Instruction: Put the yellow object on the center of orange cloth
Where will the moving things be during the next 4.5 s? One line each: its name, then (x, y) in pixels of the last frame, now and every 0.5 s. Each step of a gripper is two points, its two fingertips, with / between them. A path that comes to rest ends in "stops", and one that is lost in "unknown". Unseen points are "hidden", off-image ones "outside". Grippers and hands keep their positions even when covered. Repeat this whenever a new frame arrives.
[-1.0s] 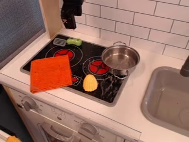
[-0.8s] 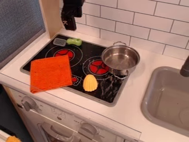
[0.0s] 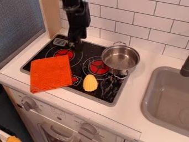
yellow seashell toy: (90, 83) (90, 83) (90, 83) (91, 83) (92, 81) (81, 74) (61, 66) (46, 59) (45, 61) (45, 62)
black robot gripper: (75, 51)/(80, 43) (80, 72)/(86, 59) (84, 91)/(91, 76) (86, 93)/(93, 78) (88, 91)/(94, 78) (77, 84)/(83, 71) (58, 75)/(65, 62) (42, 68)/(49, 56) (40, 71)/(49, 58) (38, 73)/(49, 58)

